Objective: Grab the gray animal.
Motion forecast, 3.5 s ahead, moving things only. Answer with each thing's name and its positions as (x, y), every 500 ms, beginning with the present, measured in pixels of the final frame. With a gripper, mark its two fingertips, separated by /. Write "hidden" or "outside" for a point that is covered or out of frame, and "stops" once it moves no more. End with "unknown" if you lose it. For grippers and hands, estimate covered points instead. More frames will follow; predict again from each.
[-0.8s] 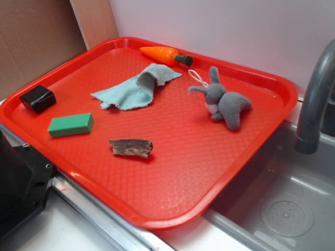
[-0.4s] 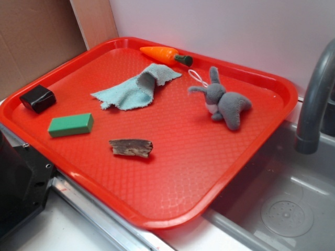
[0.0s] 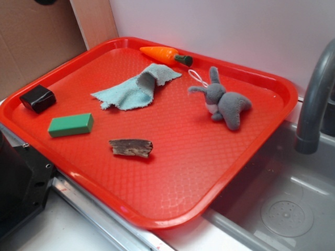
gray plush rabbit: (225, 102) (225, 102) (225, 102) (225, 102) (227, 103) (227, 105) (190, 63) (121, 11)
robot's right gripper: outside outside/(107, 5) (176, 14)/(162, 33) (222, 52)/(207, 75) (235, 96)/(219, 118) (235, 102)/(223, 120) (192, 62)/(193, 75) (121, 6)/(137, 13)

